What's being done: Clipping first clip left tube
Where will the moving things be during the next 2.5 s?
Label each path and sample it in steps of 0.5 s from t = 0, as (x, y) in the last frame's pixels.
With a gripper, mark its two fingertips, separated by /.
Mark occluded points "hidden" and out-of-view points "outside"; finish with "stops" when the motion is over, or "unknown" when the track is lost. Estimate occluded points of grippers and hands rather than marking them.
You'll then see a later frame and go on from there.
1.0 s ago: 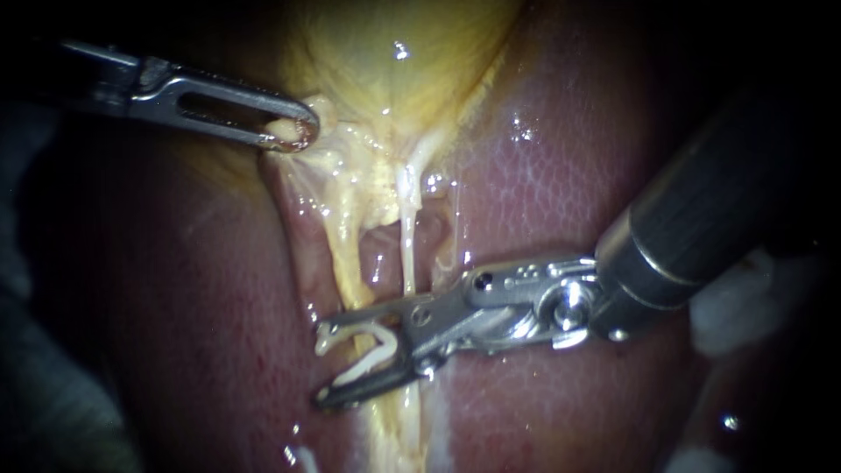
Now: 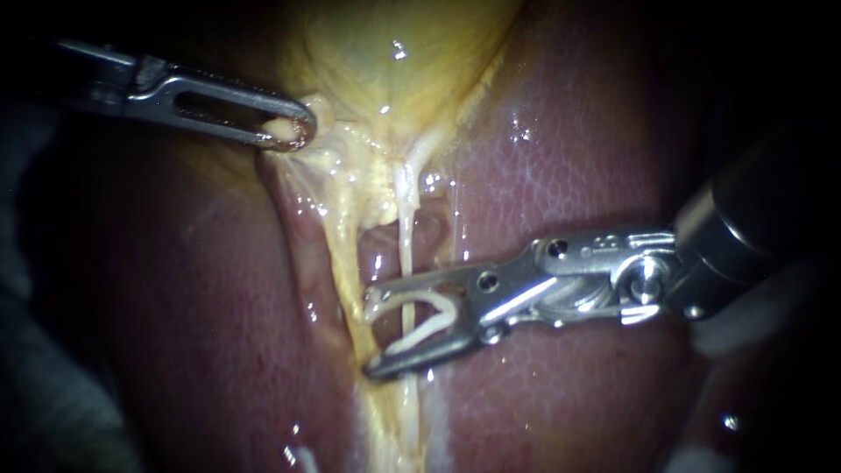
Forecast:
white surgical clip: (414, 319) (396, 321) (379, 322) (361, 323) (350, 343) (339, 363)
right gripper: (367, 294)/(364, 373) (349, 298)/(348, 371) (332, 302)/(332, 368) (314, 306)/(317, 365) (303, 330)/(303, 384) (292, 353)/(289, 403)

